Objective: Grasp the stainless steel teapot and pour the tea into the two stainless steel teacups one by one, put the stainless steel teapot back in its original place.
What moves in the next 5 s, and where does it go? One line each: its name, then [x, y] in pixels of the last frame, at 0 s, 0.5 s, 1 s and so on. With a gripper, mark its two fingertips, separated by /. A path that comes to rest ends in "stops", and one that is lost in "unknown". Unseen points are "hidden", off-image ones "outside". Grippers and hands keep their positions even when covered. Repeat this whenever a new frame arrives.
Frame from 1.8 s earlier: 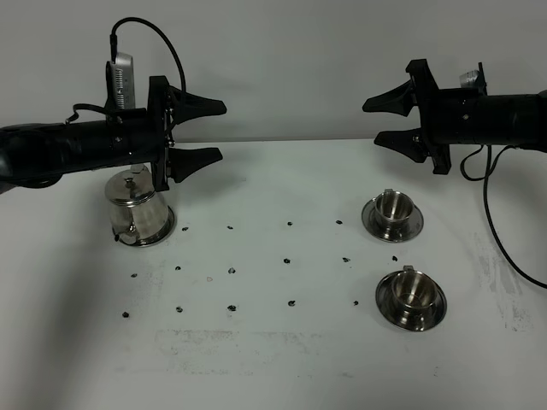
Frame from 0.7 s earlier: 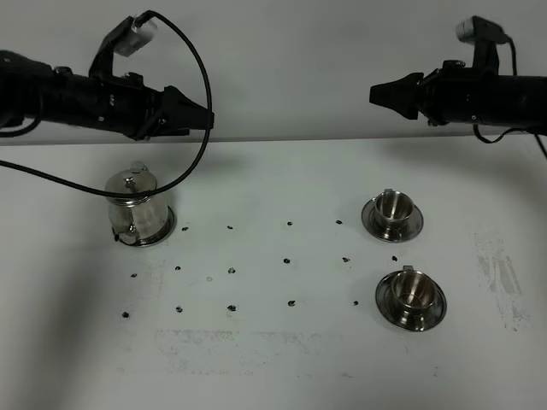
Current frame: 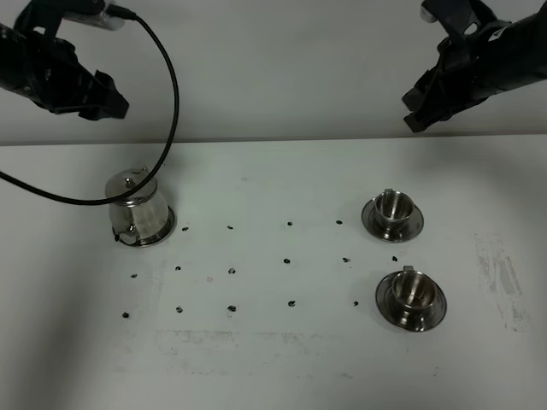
left gripper: [127, 110]/[109, 106] [90, 121]/[72, 120] [85, 122]/[66, 122] [81, 125]/[62, 124] [87, 123]/[68, 122] [97, 104]/[77, 102] [90, 112]/[72, 109] [93, 112]/[75, 108] [104, 114]/[86, 110] [142, 124]/[127, 135] [176, 130]/[160, 147]
right gripper: [404, 100]/[409, 127] [460, 102]/[498, 114] outside outside outside outside outside outside outside outside outside

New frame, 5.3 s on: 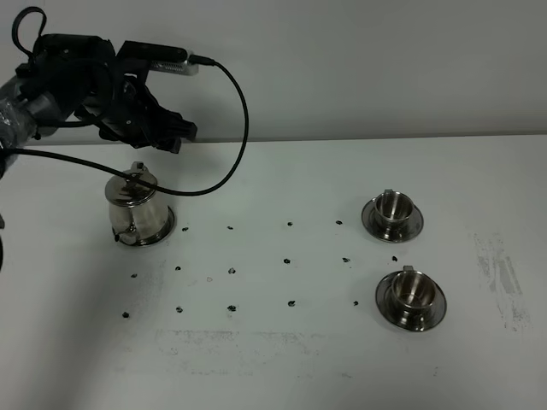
left gripper: [195, 132]/[176, 150] [178, 141]/[156, 160] [167, 144]/[143, 162] [161, 148]/[136, 165] [155, 152]/[128, 168] [146, 153]/[119, 170] [135, 154]/[108, 171] [113, 150]/[87, 166] [87, 144]/[64, 158] [62, 139]/[40, 151] [95, 144]/[83, 160]

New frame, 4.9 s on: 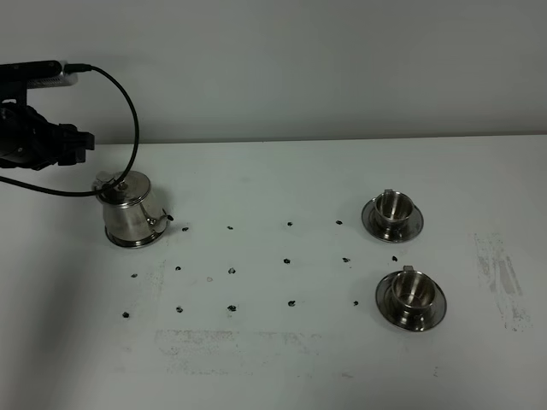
left gripper: [93, 142]/[81, 158] [104, 153]/[94, 173] [103, 157]/[94, 176] [104, 165]/[94, 184] [104, 172]/[94, 193] [103, 182]/[93, 204] [101, 195]/[92, 218] [98, 208]/[91, 232] [95, 214]/[90, 232] [59, 208]/[59, 225] [10, 197]/[14, 213]

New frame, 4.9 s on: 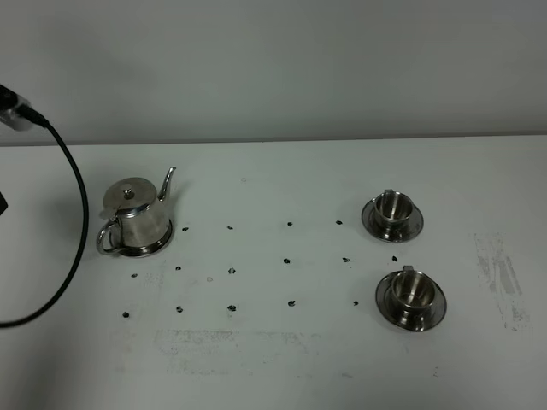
left gripper: [2, 196]/[4, 208] [41, 198]/[45, 220] [89, 193]/[85, 212] [106, 199]/[97, 220] [122, 204]/[108, 227] [138, 206]/[118, 230] [144, 206]/[123, 231] [143, 212]/[124, 236] [144, 214]/[125, 237] [146, 216]/[124, 235] [147, 217]/[121, 234]

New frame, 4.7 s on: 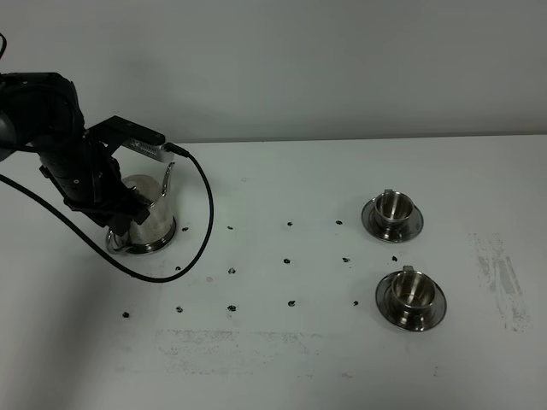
stainless steel teapot: [142, 211] [141, 210] [140, 210] [138, 212] [140, 204] [141, 196] [147, 173] [182, 151] [258, 143] [287, 164] [305, 179]
left gripper: [146, 217]/[122, 233] [147, 217]/[120, 234] [147, 217]/[117, 234] [143, 216]/[115, 229] [142, 213]/[117, 222] [141, 209]/[119, 214] [142, 190]/[126, 191] [170, 177]/[155, 175] [241, 167]/[229, 166] [261, 174]/[249, 178] [276, 179]/[263, 185]

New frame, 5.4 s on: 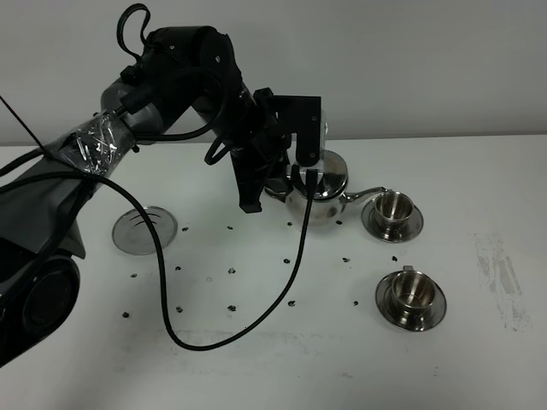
stainless steel teapot: [319, 188] [333, 209] [343, 220] [342, 223] [343, 223] [348, 223] [355, 224] stops
left gripper: [289, 187]/[277, 195] [306, 203]/[294, 210] [317, 209]/[305, 216] [319, 209]/[307, 215] [321, 209]/[310, 216] [328, 209]/[317, 215] [335, 209]/[324, 216] [336, 208]/[325, 215] [336, 206]/[325, 213] [337, 207]/[326, 213] [339, 209]/[328, 216]

